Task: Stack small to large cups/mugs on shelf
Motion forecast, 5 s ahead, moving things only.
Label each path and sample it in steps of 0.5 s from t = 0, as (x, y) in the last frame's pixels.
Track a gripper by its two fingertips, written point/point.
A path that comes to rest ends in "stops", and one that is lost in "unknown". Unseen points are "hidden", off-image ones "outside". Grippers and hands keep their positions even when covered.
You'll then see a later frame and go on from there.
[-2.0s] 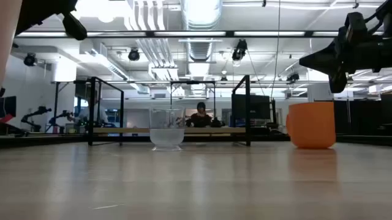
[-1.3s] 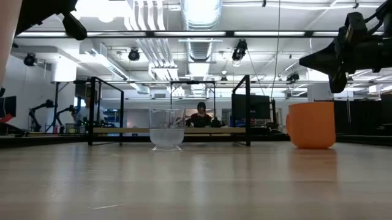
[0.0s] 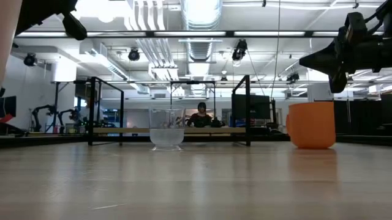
robot's left gripper: outside outside outside outside outside outside outside outside (139, 39)/(139, 39) (164, 48)/(164, 48) (156, 69)/(156, 67)
robot's right gripper: (300, 62)/(300, 62) (299, 58)/(299, 58) (307, 9)/(307, 9) outside outside outside outside (240, 5)/(240, 5) (249, 2)/(249, 2) (262, 3)/(262, 3) outside

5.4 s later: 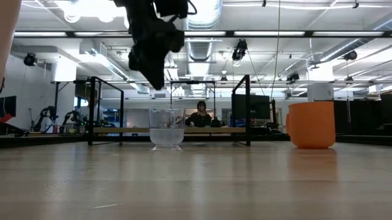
clear plastic cup: (167, 128) (167, 128) (163, 126) (159, 102) (147, 86) (134, 100) (131, 108) (130, 112) stops
robot's left gripper: (160, 89)/(162, 87) (159, 110)/(161, 109) (162, 110)/(162, 109) (157, 82)/(157, 82) (144, 71)/(144, 71) (129, 88)/(129, 88) (126, 99)/(126, 99) (127, 102)/(127, 102) (131, 98)/(132, 98) (138, 61)/(139, 60) (131, 43)/(133, 42)
robot's right gripper: outside outside outside outside outside outside (284, 4)/(284, 4) (284, 5)/(284, 5) (287, 11)/(287, 11) (295, 43)/(295, 43) (290, 60)/(290, 61)

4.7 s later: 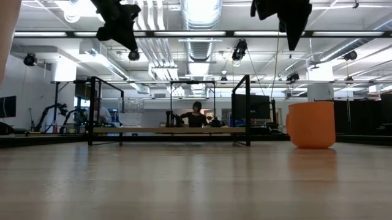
robot's left gripper: (135, 50)/(136, 48) (130, 42)/(132, 40) (138, 50)/(140, 49) (142, 39)/(143, 38) (122, 3)/(124, 1) (120, 0)/outside (133, 31)/(135, 30) (139, 38)/(139, 36) (148, 15)/(148, 12) outside outside
robot's right gripper: (292, 51)/(292, 52) (292, 58)/(292, 58) (299, 39)/(299, 39) (302, 29)/(302, 29) (297, 29)/(297, 29) (273, 22)/(273, 23) (280, 24)/(280, 24) (280, 24)/(280, 24) (282, 25)/(282, 25) (290, 36)/(290, 36) (293, 41)/(293, 41)

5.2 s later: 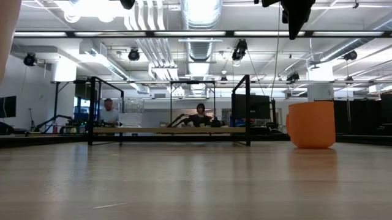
robot's right gripper: (292, 39)/(292, 39) (287, 39)/(287, 39) (287, 38)/(287, 38) (290, 33)/(289, 36) (288, 31)/(288, 37) (280, 28)/(281, 35) (284, 20)/(286, 29) (312, 36)/(313, 42) (331, 84)/(332, 85) (326, 103)/(332, 103) (316, 107)/(324, 107)

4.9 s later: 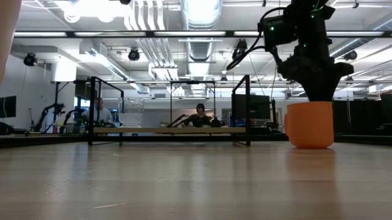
orange mug: (309, 125) (307, 119) (282, 80) (215, 22) (184, 54) (173, 87) (170, 100) (171, 101) (173, 102) (173, 103) (175, 105)
robot's left gripper: outside outside outside outside outside (122, 20)/(123, 18) (134, 48)/(135, 47) (147, 69)/(149, 67) (153, 81)/(154, 80) (158, 85)/(159, 83) (158, 85)/(159, 84)
robot's right gripper: (316, 107)/(324, 107) (325, 111)/(328, 111) (292, 64)/(292, 64) (224, 21)/(224, 21) (200, 51)/(200, 51) (187, 81)/(187, 81) (185, 93)/(185, 93) (186, 94)/(186, 94) (187, 95)/(187, 95) (186, 95)/(186, 95) (190, 98)/(190, 98)

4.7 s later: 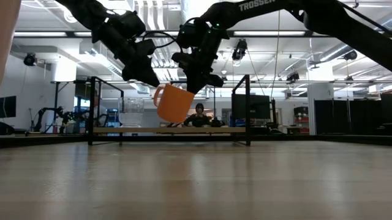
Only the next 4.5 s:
robot's left gripper: (158, 85)/(159, 83) (156, 91)/(157, 90) (157, 92)/(158, 91) (156, 93)/(157, 92) (155, 100)/(157, 100) (157, 98)/(158, 97) (159, 95)/(160, 94) (161, 90)/(163, 89) stops
robot's right gripper: (189, 97)/(189, 97) (188, 97)/(188, 97) (187, 99)/(187, 99) (185, 99)/(185, 99) (184, 99)/(184, 99) (183, 98)/(183, 98) (184, 98)/(184, 98) (185, 102)/(185, 102) (185, 102)/(186, 102) (182, 100)/(185, 101)

